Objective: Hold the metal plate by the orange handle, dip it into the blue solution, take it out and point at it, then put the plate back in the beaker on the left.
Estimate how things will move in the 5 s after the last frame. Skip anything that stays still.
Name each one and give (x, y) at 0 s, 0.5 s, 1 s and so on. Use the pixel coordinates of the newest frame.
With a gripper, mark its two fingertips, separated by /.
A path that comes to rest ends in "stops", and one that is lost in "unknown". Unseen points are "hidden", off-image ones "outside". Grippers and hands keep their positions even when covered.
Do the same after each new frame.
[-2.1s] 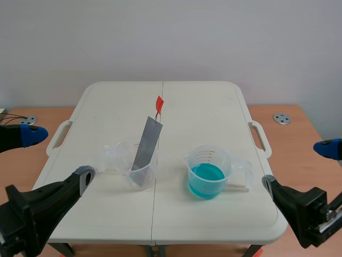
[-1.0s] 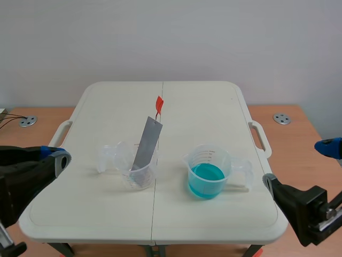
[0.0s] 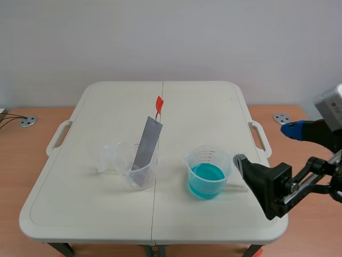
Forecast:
metal plate with orange handle: (147, 147) (147, 147) (147, 147) (147, 147) (147, 147) (147, 147) (143, 147) (131, 150) (123, 135) (117, 106) (141, 81)
robot's right gripper: (243, 157)/(287, 131) (209, 146)/(248, 123) (179, 119)/(218, 104) (153, 112)/(191, 101) (134, 113)/(172, 102) (147, 108)/(159, 104) (149, 104)/(150, 103) (123, 113)/(123, 112) (112, 96)/(113, 95) (104, 55)/(105, 54) (131, 15)/(132, 14)

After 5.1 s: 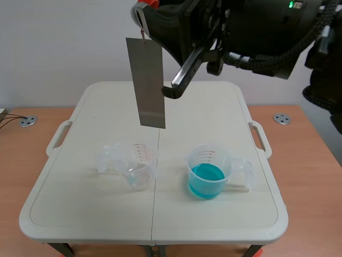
metal plate with orange handle: (148, 77) (197, 83) (222, 87) (222, 87) (222, 87) (222, 87) (223, 89) (228, 98) (225, 114) (219, 134) (216, 149)
robot's left gripper: outside (23, 192)/(23, 192) (127, 160)/(127, 160) (162, 149)/(162, 149) (176, 137)/(176, 137) (173, 135)/(173, 135) (171, 133)/(171, 133) (72, 170)/(72, 170) outside outside outside
robot's right gripper: (141, 11)/(142, 10) (201, 20)/(202, 19) (234, 21)/(235, 20) (236, 21)/(237, 20) (236, 21)/(237, 20) (236, 21)/(237, 20) (236, 22)/(237, 21) (238, 41)/(239, 40) (232, 64)/(233, 63) (228, 88)/(228, 88) (221, 113)/(222, 113)

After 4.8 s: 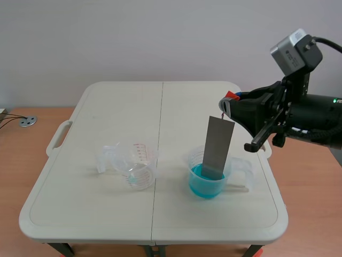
metal plate with orange handle: (218, 143) (212, 152) (209, 152) (209, 152) (209, 152) (206, 143) (202, 132) (194, 105) (206, 82) (209, 78) (209, 79)
robot's left gripper: outside outside outside outside outside outside outside outside (40, 181)/(40, 181) (141, 161)/(141, 161) (157, 138)/(157, 138)
robot's right gripper: (224, 103)/(225, 103) (211, 120)/(212, 120) (210, 118)/(211, 118) (210, 118)/(211, 118) (210, 118)/(211, 118) (215, 112)/(216, 112) (201, 92)/(202, 91) (200, 51)/(201, 50) (212, 16)/(213, 16) (217, 7)/(218, 7) (217, 10)/(218, 9)

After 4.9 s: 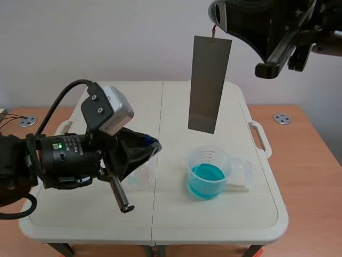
metal plate with orange handle: (209, 79) (209, 80) (209, 81) (208, 80) (194, 75) (168, 71) (148, 75) (129, 96) (120, 103) (116, 108) (118, 112)
robot's left gripper: (157, 147)/(157, 147) (159, 133)/(159, 133) (159, 132)/(159, 132) (70, 162)/(70, 162) outside outside outside outside stops
robot's right gripper: (217, 9)/(218, 8) (217, 11)/(218, 10) (217, 13)/(218, 12) (217, 12)/(218, 11) (201, 4)/(202, 3) outside (143, 5)/(144, 4) (118, 40)/(119, 39) (104, 51)/(105, 50) (98, 58)/(99, 57) (102, 64)/(103, 63)

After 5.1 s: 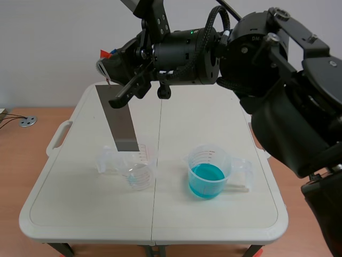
metal plate with orange handle: (118, 113) (123, 125) (126, 149) (128, 152) (130, 150) (136, 146) stops
robot's left gripper: outside outside outside outside outside outside outside outside outside/(39, 148) (13, 98)/(71, 145) (13, 98)/(71, 145)
robot's right gripper: (102, 65)/(103, 65) (111, 80)/(111, 80) (114, 110)/(115, 110) (114, 115)/(115, 114) (110, 121)/(121, 114) (104, 135)/(136, 109) (117, 108)/(153, 86) (153, 110)/(196, 82) (190, 146)/(239, 111) (203, 188)/(257, 147) (213, 184)/(268, 146)

